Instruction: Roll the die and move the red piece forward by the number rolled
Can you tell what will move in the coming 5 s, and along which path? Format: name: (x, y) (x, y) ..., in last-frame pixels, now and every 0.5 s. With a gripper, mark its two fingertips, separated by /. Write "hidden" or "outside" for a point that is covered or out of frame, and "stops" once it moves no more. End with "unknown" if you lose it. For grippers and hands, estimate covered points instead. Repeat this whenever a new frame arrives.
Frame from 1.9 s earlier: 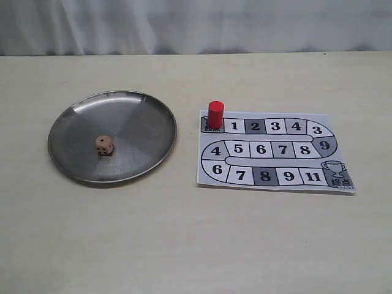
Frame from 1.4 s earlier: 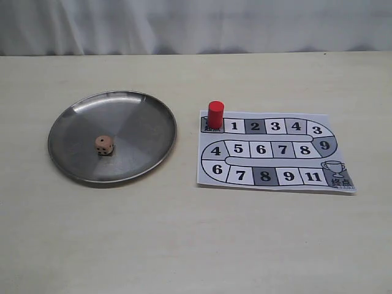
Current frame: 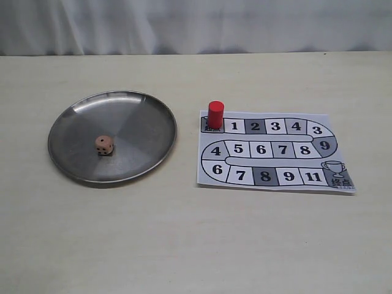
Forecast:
wooden die: (104, 145) (104, 145) (104, 145) (104, 145) hidden (164, 72) (236, 121) (261, 155) (267, 172) stops
robot's right gripper: outside outside (293, 134)/(299, 133) (134, 140)/(163, 126) (91, 152)/(117, 136) (116, 105)/(136, 93) (248, 137)/(268, 133) (232, 137)/(273, 126) (257, 115)/(270, 112) (283, 164)/(285, 164) (282, 187)/(284, 186)

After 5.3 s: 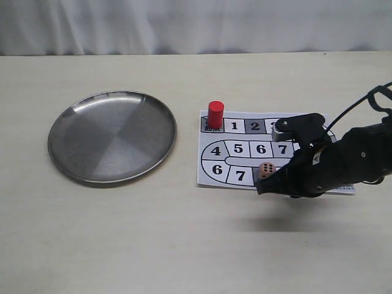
red cylindrical game piece: (216, 115) (216, 115) (216, 115) (216, 115) (216, 115) (219, 90) (233, 94) (243, 107) (260, 78) (261, 111) (267, 82)
robot's right gripper: (281, 186)/(284, 185) (283, 186)/(286, 185) (240, 108)/(250, 105) (201, 102)/(235, 90) (206, 112)/(221, 106) (210, 88)/(227, 82) (228, 91)/(245, 87) (230, 113)/(246, 109) (254, 63)/(274, 60) (250, 113)/(267, 110) (256, 72)/(274, 69)

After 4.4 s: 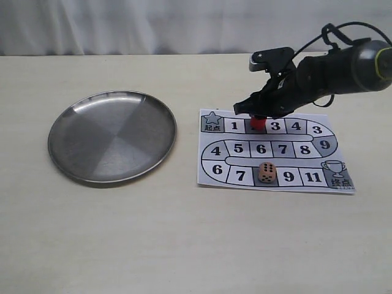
red cylindrical game piece: (260, 116) (266, 88) (271, 73) (273, 110) (283, 119) (300, 122) (318, 104) (331, 94) (327, 114) (344, 85) (329, 136)
robot's right gripper: (251, 113)/(268, 110) (253, 91)/(271, 88) (264, 65)/(284, 61) (264, 115)/(281, 111) (282, 79)/(301, 76) (299, 105)/(318, 102) (307, 78)/(327, 76) (318, 102)/(338, 100) (318, 105)/(338, 103) (339, 68)/(362, 66) (319, 133)/(339, 131)

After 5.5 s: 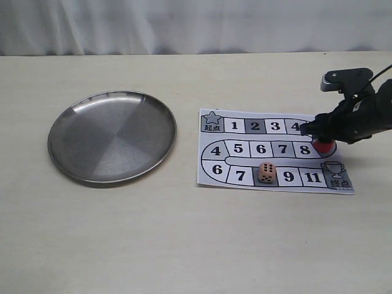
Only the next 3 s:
robot's right gripper: (314, 134)/(341, 131) outside outside outside stops

